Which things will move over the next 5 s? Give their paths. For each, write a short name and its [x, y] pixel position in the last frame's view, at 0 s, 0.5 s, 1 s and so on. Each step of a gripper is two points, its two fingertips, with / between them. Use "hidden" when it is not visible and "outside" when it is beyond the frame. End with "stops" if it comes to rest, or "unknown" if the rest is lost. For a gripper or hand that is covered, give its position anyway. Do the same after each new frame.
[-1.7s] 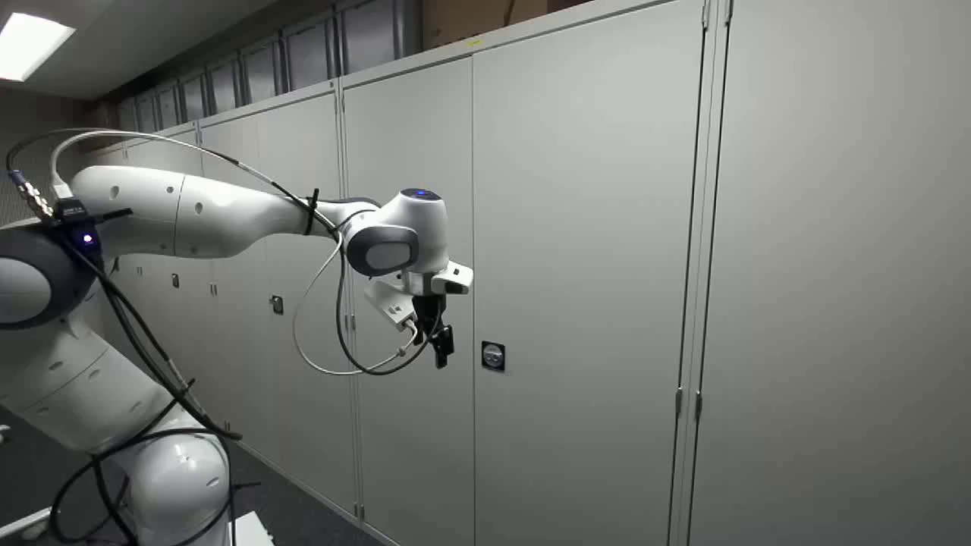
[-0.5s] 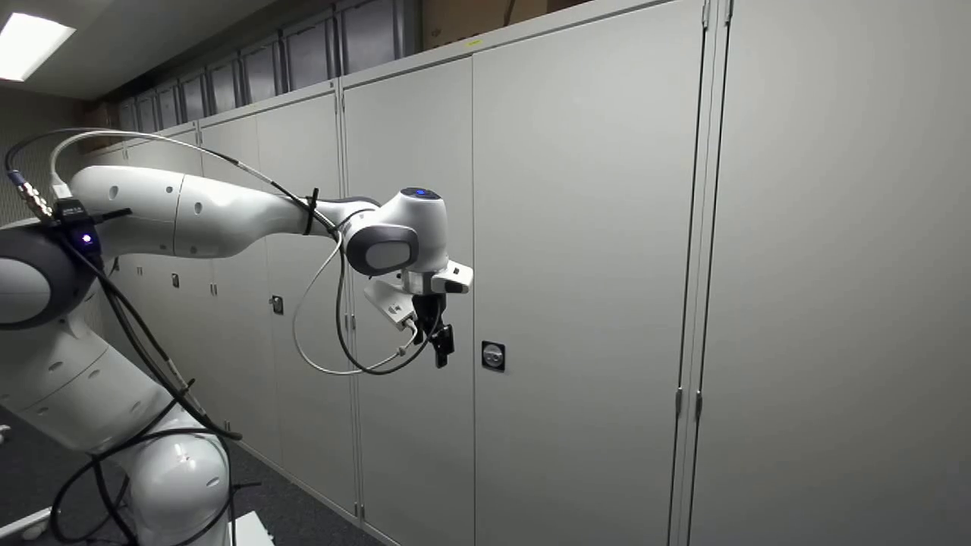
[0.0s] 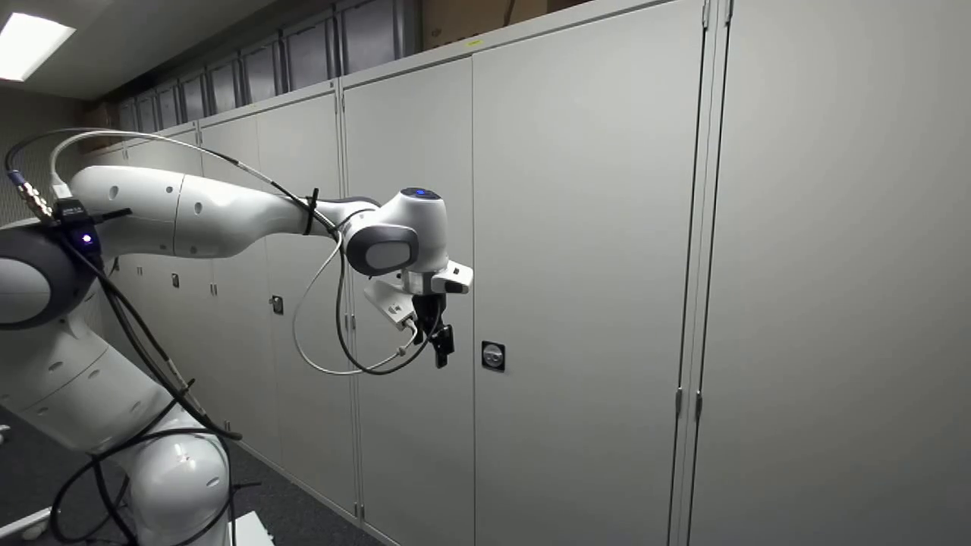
gripper: [443, 367]/[421, 345] [438, 366]/[420, 343] [434, 385]/[426, 355] [439, 398]/[436, 364] [437, 398]/[437, 364] [436, 402]/[438, 368] [434, 404]/[435, 370] [442, 408]/[442, 373] [457, 396]/[458, 363] [463, 389]/[462, 357] [463, 388]/[461, 357]

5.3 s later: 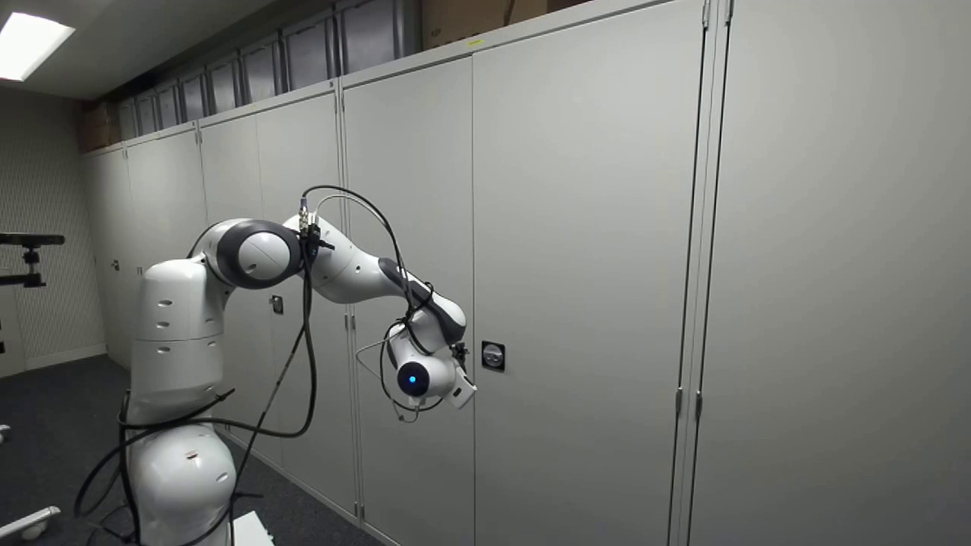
gripper: [467, 386]/[466, 355] [473, 384]/[471, 353] [473, 388]/[470, 358] [476, 387]/[472, 357] [483, 381]/[477, 352] [487, 377]/[481, 348] stops

